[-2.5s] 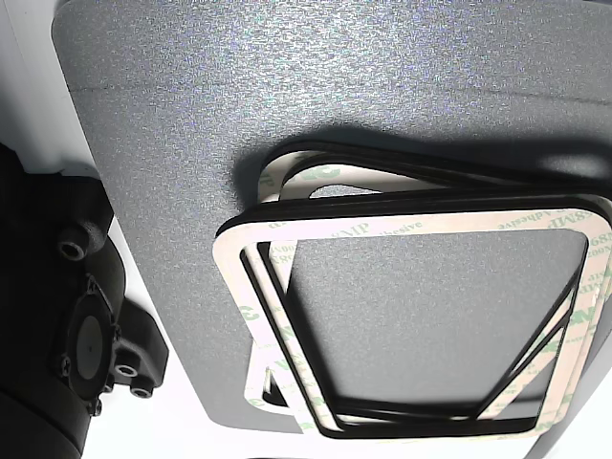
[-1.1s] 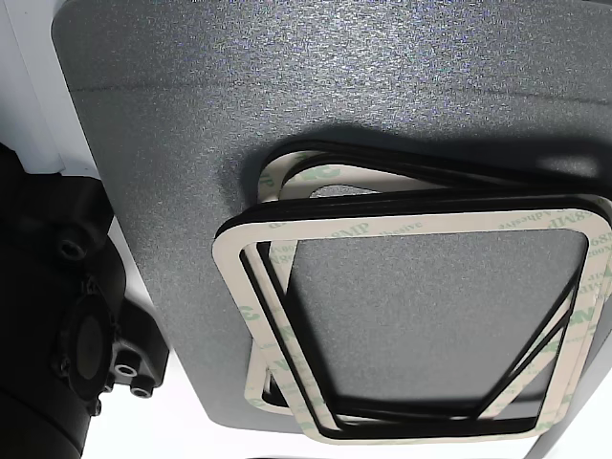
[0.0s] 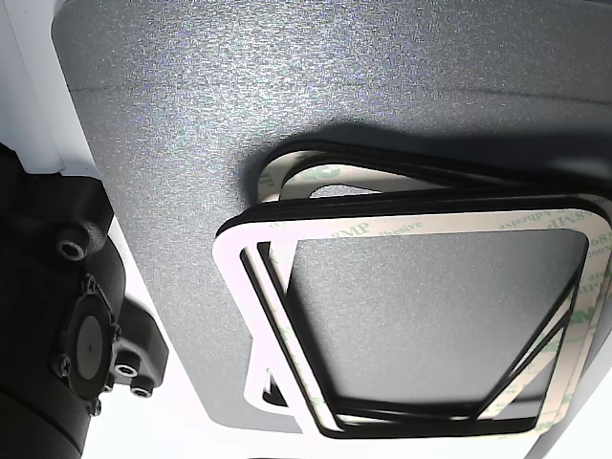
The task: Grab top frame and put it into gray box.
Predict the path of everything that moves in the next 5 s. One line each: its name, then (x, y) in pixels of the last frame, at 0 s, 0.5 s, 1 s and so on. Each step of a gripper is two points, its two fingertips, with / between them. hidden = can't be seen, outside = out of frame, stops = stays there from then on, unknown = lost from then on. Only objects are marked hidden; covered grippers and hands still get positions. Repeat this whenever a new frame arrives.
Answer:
rectangular frame with adhesive backing: (417, 319) (417, 319) (417, 319) (417, 319) (417, 319) (417, 319) (417, 319) (417, 319) (416, 332) (414, 365) (413, 384)
black gripper: outside outside outside (537, 364)/(610, 375) (548, 330)/(610, 338) (550, 306)/(610, 311) (546, 301)/(608, 303) (554, 301)/(609, 304) (560, 313)/(607, 315) (563, 343)/(603, 344) (564, 361)/(600, 360)

